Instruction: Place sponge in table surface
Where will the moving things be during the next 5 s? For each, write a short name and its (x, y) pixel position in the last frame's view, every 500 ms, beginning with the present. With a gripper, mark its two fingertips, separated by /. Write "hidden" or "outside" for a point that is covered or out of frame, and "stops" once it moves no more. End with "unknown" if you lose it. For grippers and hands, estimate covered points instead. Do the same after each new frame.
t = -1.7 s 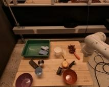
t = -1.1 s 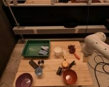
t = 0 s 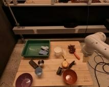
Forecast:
robot's right gripper: (84, 61)/(81, 51) (83, 60)/(80, 50) (74, 55)/(69, 45) (61, 49)/(56, 41) (60, 49)/(54, 41) (59, 49)/(54, 40) (50, 48)/(43, 40) (43, 50)/(36, 42) (42, 51)/(35, 45) (43, 50)/(36, 45) (45, 52)/(38, 48)

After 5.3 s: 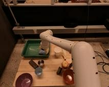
robot's right gripper: (46, 53)/(39, 49) (47, 53)/(40, 49) (46, 53)/(40, 49) (45, 54)/(39, 49) (45, 55)/(39, 49) (45, 54)/(40, 49) (46, 54)/(41, 48) (46, 55)/(41, 49) (46, 55)/(41, 50) (44, 55)/(42, 51) (43, 53)/(43, 52)

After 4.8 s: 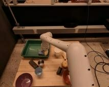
blue sponge: (43, 53) (42, 50) (44, 47) (46, 44) (54, 43) (65, 45) (72, 52) (76, 55) (79, 56) (82, 56) (84, 58)
robot's right gripper: (44, 53)/(43, 52) (43, 50)/(43, 49) (43, 44)/(43, 44) (46, 41)/(46, 41) (57, 43)/(56, 42) (68, 45)/(67, 44) (77, 52)/(77, 52) (79, 55)/(79, 54) (81, 53)/(81, 52) (86, 55)/(86, 55) (88, 58)/(88, 57)

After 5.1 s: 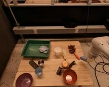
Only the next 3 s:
blue sponge: (84, 59) (84, 61) (85, 64) (87, 66) (85, 69) (84, 70) (84, 72)
robot's right gripper: (87, 59)/(87, 58) (88, 61)/(87, 61) (89, 65)/(89, 64) (91, 67)/(91, 66) (89, 69)/(89, 68) (89, 70)/(88, 69) (89, 75)/(87, 68)

